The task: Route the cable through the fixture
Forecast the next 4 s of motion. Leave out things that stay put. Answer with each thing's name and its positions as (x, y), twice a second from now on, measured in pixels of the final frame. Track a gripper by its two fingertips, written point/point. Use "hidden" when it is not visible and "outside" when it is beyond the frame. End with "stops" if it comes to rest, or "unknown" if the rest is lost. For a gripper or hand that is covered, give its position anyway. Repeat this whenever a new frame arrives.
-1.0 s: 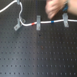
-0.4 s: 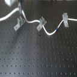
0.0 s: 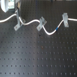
robot gripper: (18, 19)/(20, 17) (18, 19)/(20, 18) (18, 19)/(20, 18) (18, 20)/(20, 19) (19, 19)/(20, 18) (19, 18)/(21, 17) (19, 18)/(20, 17) (18, 17)/(19, 16) (17, 16)/(19, 15)

